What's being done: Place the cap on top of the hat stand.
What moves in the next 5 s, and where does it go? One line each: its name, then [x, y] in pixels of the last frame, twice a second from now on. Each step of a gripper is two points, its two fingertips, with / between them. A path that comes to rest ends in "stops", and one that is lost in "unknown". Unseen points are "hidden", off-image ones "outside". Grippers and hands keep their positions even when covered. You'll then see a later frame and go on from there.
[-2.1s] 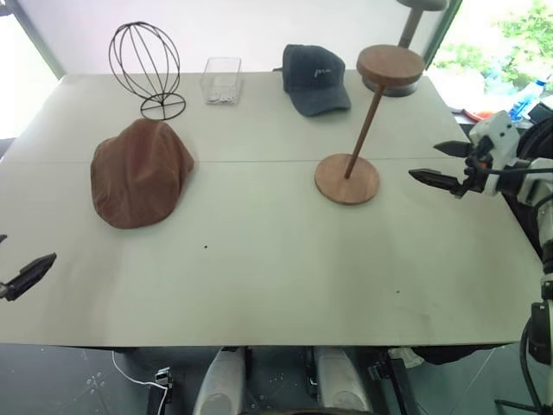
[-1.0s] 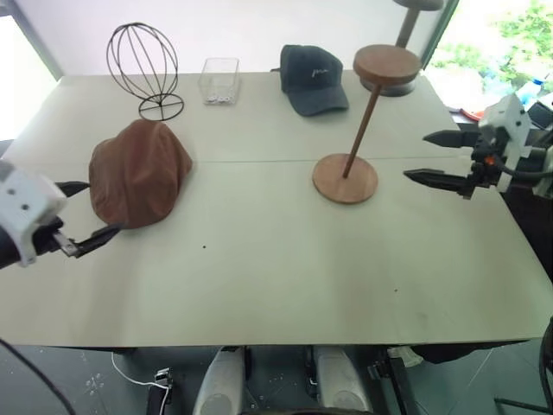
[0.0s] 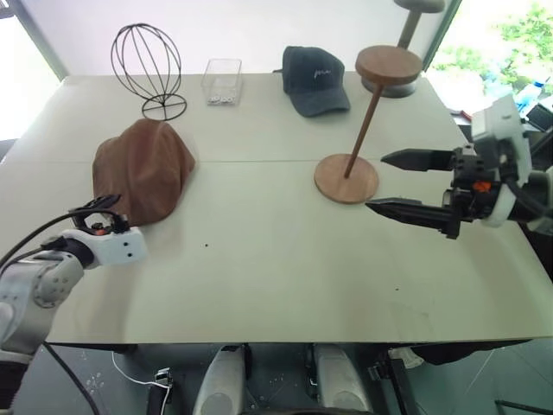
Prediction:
brown flat cap: [141, 174] [146, 168] [152, 159] [173, 118] [277, 3] [393, 21] [402, 55] [391, 78] [381, 91] [372, 89] [371, 89]
left gripper: [121, 195]/[126, 225] [126, 182]/[135, 210] [126, 173]/[129, 181] [126, 157]/[129, 163] outside [316, 12]/[315, 18] [342, 54]/[339, 59] [339, 62]/[337, 89] [305, 68]/[308, 121] [233, 88]/[245, 128] [218, 96]/[222, 129]
right gripper: [380, 159]/[365, 203] [380, 150]/[362, 194] [381, 142]/[362, 185] [414, 112]/[389, 152] [490, 67]/[457, 106] [528, 66]/[489, 102] [517, 78]/[478, 112] [499, 89]/[460, 123] [466, 99]/[429, 139] [418, 105]/[382, 157] [362, 80]/[342, 142]

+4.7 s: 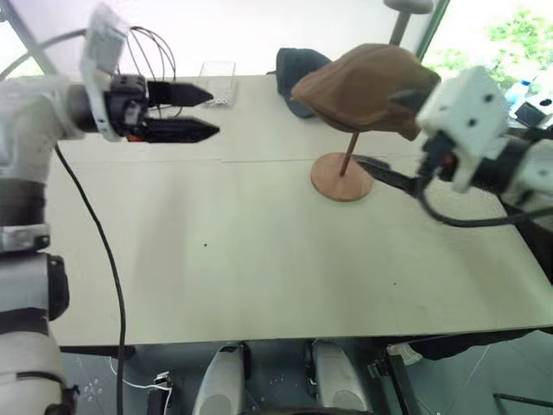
brown flat cap: [370, 89] [372, 88] [376, 81] [385, 64] [389, 61] [384, 72] [370, 87] [369, 90] [369, 90] [367, 86] [367, 86]
left gripper: [213, 97]/[220, 130] [221, 96]/[223, 128] [223, 90]/[224, 121] [220, 81]/[224, 109] [210, 67]/[216, 93] [204, 53]/[211, 78] [212, 49]/[218, 74] [225, 50]/[230, 77] [230, 56]/[234, 85] [222, 59]/[228, 88] [215, 57]/[224, 86]
right gripper: [388, 98]/[354, 159] [345, 67]/[335, 130] [328, 57]/[329, 97] [342, 51]/[340, 73] [363, 67]/[361, 82] [375, 93]/[373, 108] [379, 91]/[362, 125] [402, 89]/[372, 133] [398, 101]/[382, 129] [381, 84]/[377, 109] [365, 101]/[365, 118]

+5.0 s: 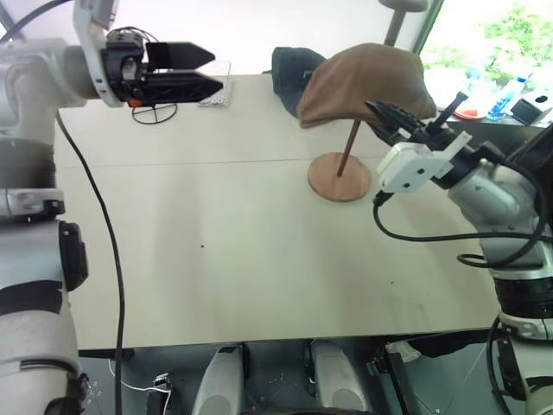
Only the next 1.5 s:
brown flat cap: [367, 86] [378, 66] [373, 77] [367, 89]
right gripper: [365, 101]/[365, 118] [391, 76]/[393, 100] [392, 102]/[385, 129] [392, 128]/[376, 158]

